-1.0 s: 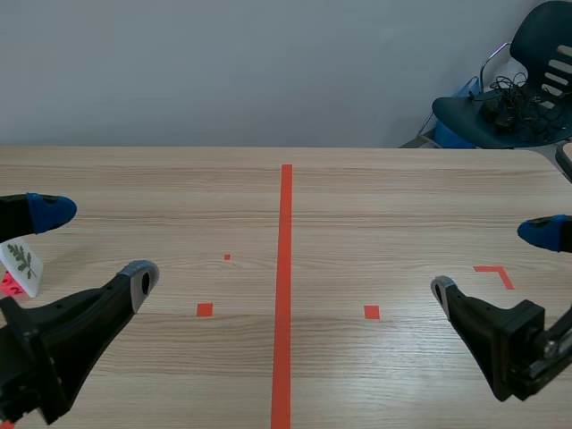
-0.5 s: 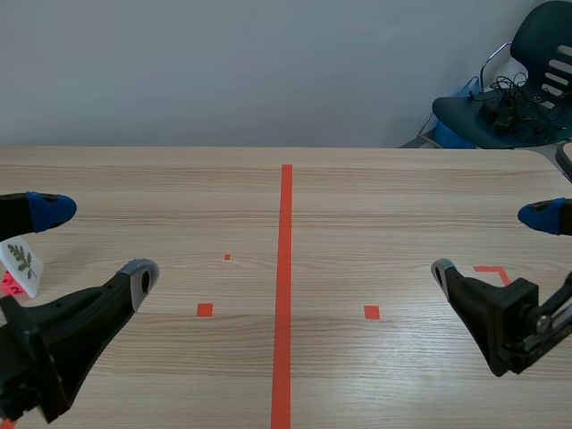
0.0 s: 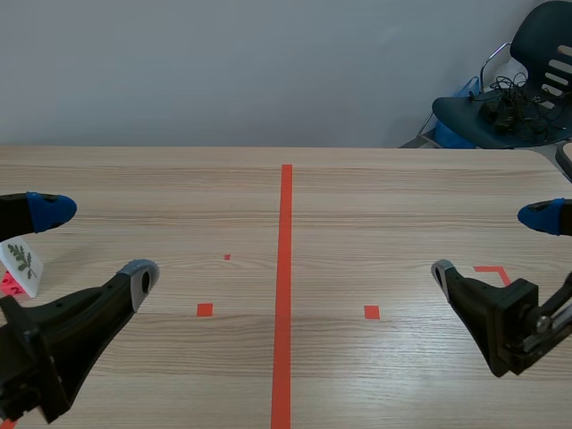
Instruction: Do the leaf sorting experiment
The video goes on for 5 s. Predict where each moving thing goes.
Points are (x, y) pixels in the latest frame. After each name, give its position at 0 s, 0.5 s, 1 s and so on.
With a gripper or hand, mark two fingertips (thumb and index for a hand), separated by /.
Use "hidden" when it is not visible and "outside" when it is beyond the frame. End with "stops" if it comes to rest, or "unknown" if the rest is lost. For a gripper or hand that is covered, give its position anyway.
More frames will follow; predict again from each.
white leaf card with green base: hidden hidden (249, 342) (298, 262) (307, 257) stops
human hand: outside outside (216, 354)/(288, 331) (266, 284)/(320, 270) (266, 298)/(324, 291) outside outside outside outside outside outside
robot's left gripper: (85, 218)/(156, 272) (85, 218)/(156, 272) (85, 218)/(156, 272) (85, 218)/(156, 272) (85, 218)/(156, 272) (91, 221)/(158, 281) (145, 262)/(202, 320) (201, 267)/(253, 316) (248, 250)/(301, 298) (265, 244)/(317, 285) (278, 237)/(330, 274)

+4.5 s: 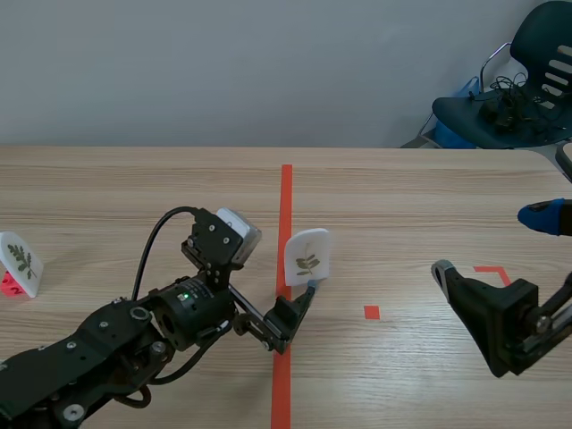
white leaf card with green base: (307, 257) (311, 258) (314, 259) (292, 257) (232, 249) (172, 242) (103, 245) (63, 251) (56, 256) stops
robot's left gripper: (265, 244)/(317, 285) (278, 237)/(330, 274) (307, 260)/(331, 279) (318, 267)/(319, 267) (314, 213)/(314, 214) (179, 242)/(180, 242) (69, 236)/(70, 236) (68, 252)/(69, 252) (55, 255)/(63, 254) (50, 233)/(74, 229) (41, 107)/(69, 111)

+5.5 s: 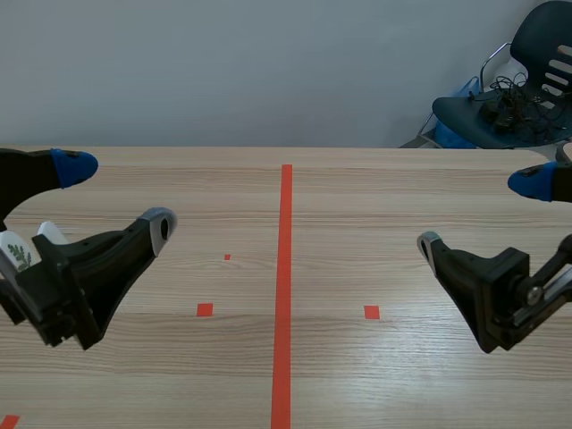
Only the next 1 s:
robot's left gripper: (104, 167)/(172, 214) (124, 221)/(192, 276) (122, 213)/(191, 268)
robot's right gripper: (423, 233)/(507, 181) (413, 222)/(500, 165) (414, 226)/(499, 171)

